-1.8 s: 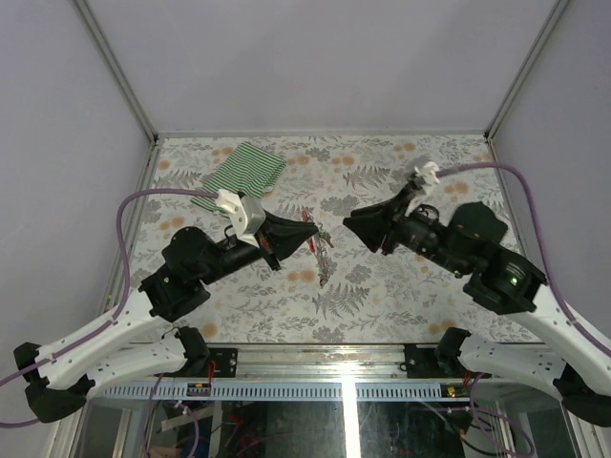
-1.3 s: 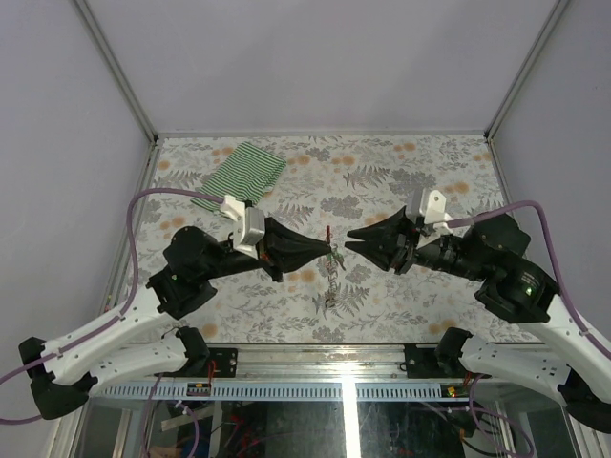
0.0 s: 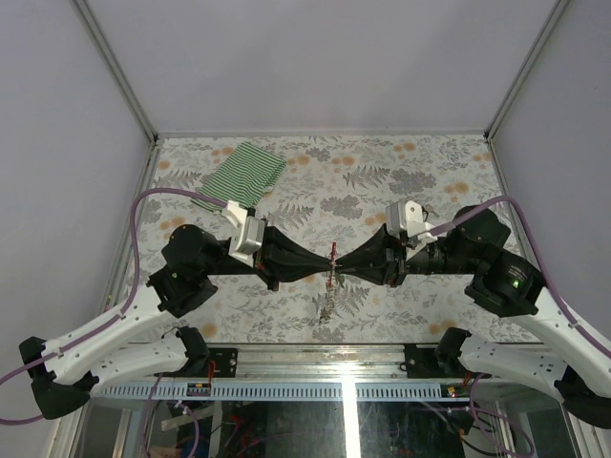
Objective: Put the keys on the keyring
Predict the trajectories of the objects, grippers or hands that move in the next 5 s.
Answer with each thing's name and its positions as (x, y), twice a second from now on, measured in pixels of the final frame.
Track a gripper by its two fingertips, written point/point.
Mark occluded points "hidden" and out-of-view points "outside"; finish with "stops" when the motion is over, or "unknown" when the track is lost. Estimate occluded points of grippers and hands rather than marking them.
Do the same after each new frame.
metal keyring holder with red handle and keys: (331, 281) (335, 282) (339, 268) (341, 281) (340, 287) stops
robot's left gripper: (334, 264)/(334, 264) (332, 255)/(332, 265) (323, 244)/(325, 256) (320, 246)/(323, 258) (334, 257)/(336, 266) (340, 261)/(341, 269) (341, 265)/(341, 271) stops
robot's right gripper: (335, 267)/(335, 262) (337, 258)/(337, 258) (340, 248)/(340, 248) (346, 261)/(346, 261) (343, 264)/(343, 264) (342, 266)/(342, 266) stops

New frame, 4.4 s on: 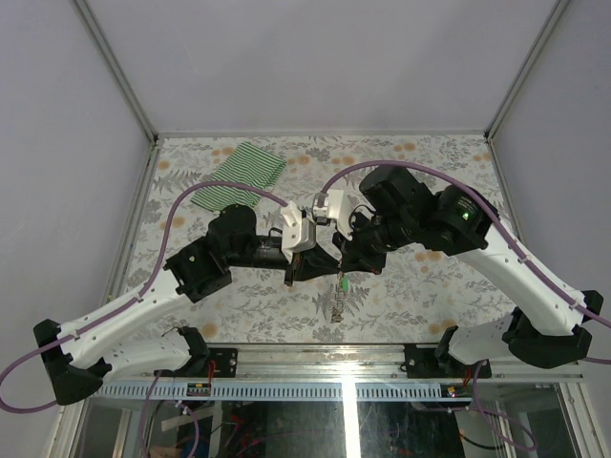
metal keyring holder with red handle and keys: (340, 289) (340, 289) (334, 275) (328, 258) (321, 245) (315, 235) (318, 238) (316, 241) (315, 243) (314, 240) (317, 247)
robot's left gripper: (341, 267)/(341, 270) (342, 270)/(342, 270) (334, 256)/(334, 256) (325, 233)/(325, 233) (319, 220)/(319, 221) (315, 211)/(315, 211) stops
robot's right gripper: (342, 268)/(342, 268) (342, 269)/(342, 269) (347, 246)/(350, 237) (335, 232)/(347, 218) (351, 199)/(366, 190) (346, 200)/(355, 196) (329, 210)/(334, 208) (323, 218)/(327, 215) (327, 215)/(330, 210) (322, 220)/(324, 216) (322, 218)/(322, 218)

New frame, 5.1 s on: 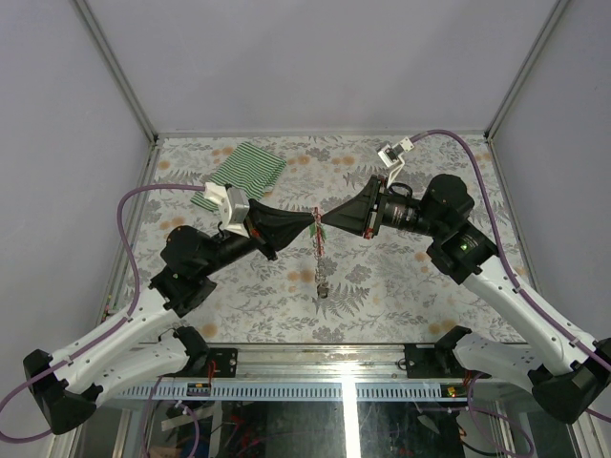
metal keyring holder with red handle and keys: (319, 251) (318, 249) (317, 247) (317, 248) (320, 243) (320, 254) (321, 258) (321, 260) (322, 258) (323, 258) (334, 258)
robot's left gripper: (314, 216)/(314, 216) (314, 216)/(314, 216) (315, 217)/(315, 217) (316, 217)/(316, 217) (317, 219)/(317, 219) (319, 225)/(319, 225) (322, 230)/(322, 230) (322, 230)/(322, 230) (322, 228)/(322, 228) (323, 228)/(323, 228) (317, 221)/(320, 234)
robot's right gripper: (322, 218)/(322, 218) (322, 219)/(322, 219) (321, 221)/(322, 221) (320, 224)/(322, 222) (333, 227)/(336, 216) (337, 233)/(338, 219) (333, 232)/(333, 222) (330, 236)/(329, 228) (329, 237)/(328, 230) (326, 233)/(326, 233) (342, 228)/(342, 228)

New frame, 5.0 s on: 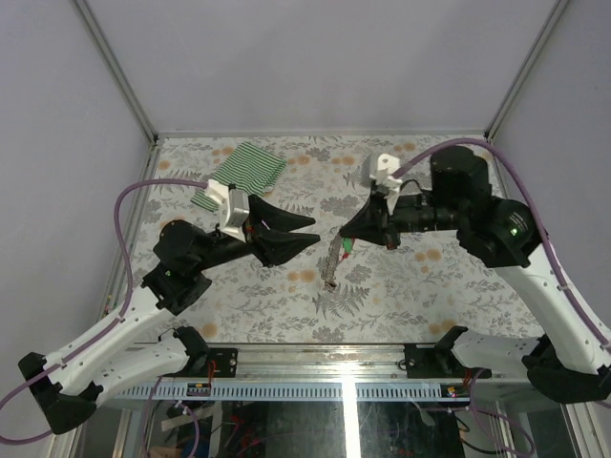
metal keyring holder with red handle and keys: (335, 258) (331, 277) (332, 279) (337, 280) (331, 280) (330, 266) (317, 264) (308, 251) (319, 232) (324, 254) (315, 246)
robot's left gripper: (317, 221)/(320, 234) (325, 236)/(327, 249) (335, 247)/(335, 259) (340, 253)/(340, 262) (341, 261)/(341, 261) (331, 250)/(331, 250) (320, 227)/(320, 227) (312, 219)/(312, 219) (315, 212)/(315, 212) stops
robot's right gripper: (341, 230)/(341, 230) (343, 256)/(343, 256) (342, 259)/(342, 259) (339, 259)/(339, 259) (341, 260)/(341, 260) (342, 240)/(346, 230) (335, 220)/(346, 208) (337, 203)/(345, 201) (334, 206)/(338, 202) (327, 209)/(329, 206) (325, 213)/(326, 211)

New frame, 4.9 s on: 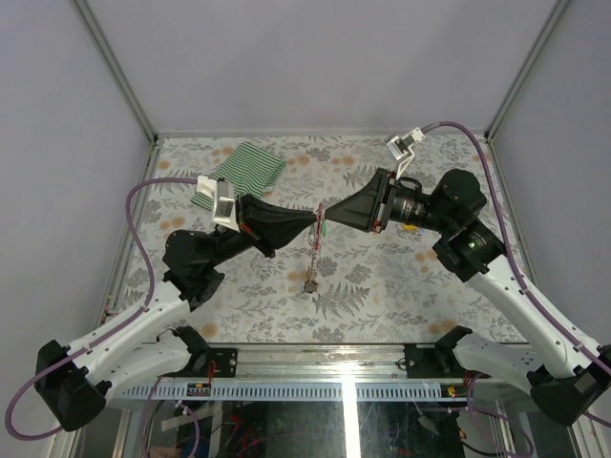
metal keyring holder with red handle and keys: (315, 246) (315, 246) (316, 245) (318, 251) (319, 247) (321, 255) (324, 255) (325, 235) (321, 242) (322, 255) (328, 261)
robot's left gripper: (315, 213)/(315, 214) (315, 214)/(315, 214) (314, 214)/(314, 214) (314, 214)/(314, 214) (315, 216)/(315, 216) (321, 227)/(321, 227) (323, 222)/(323, 222) (324, 206)/(324, 206) (320, 220)/(320, 220) (334, 239)/(334, 239) (364, 256)/(365, 256)
robot's right gripper: (326, 213)/(327, 211) (325, 213)/(325, 212) (325, 214)/(325, 214) (325, 218)/(325, 218) (325, 215)/(326, 214) (342, 230)/(344, 215) (343, 243)/(349, 216) (339, 245)/(353, 223) (367, 229)/(391, 215) (371, 230)/(396, 217) (379, 230)/(406, 218)

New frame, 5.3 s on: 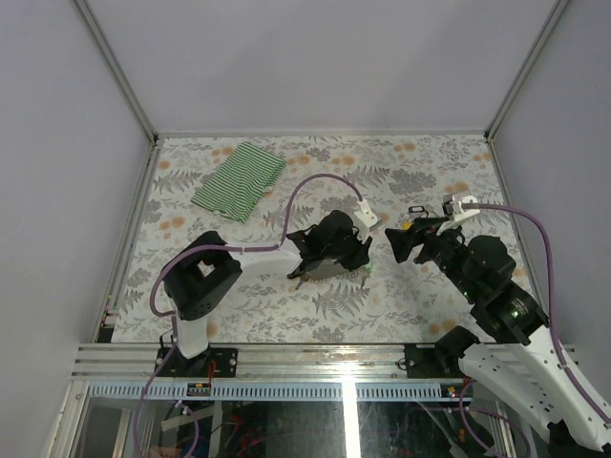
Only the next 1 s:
robot's left gripper: (365, 255)/(367, 258) (327, 223)/(349, 239) (250, 209)/(280, 216)

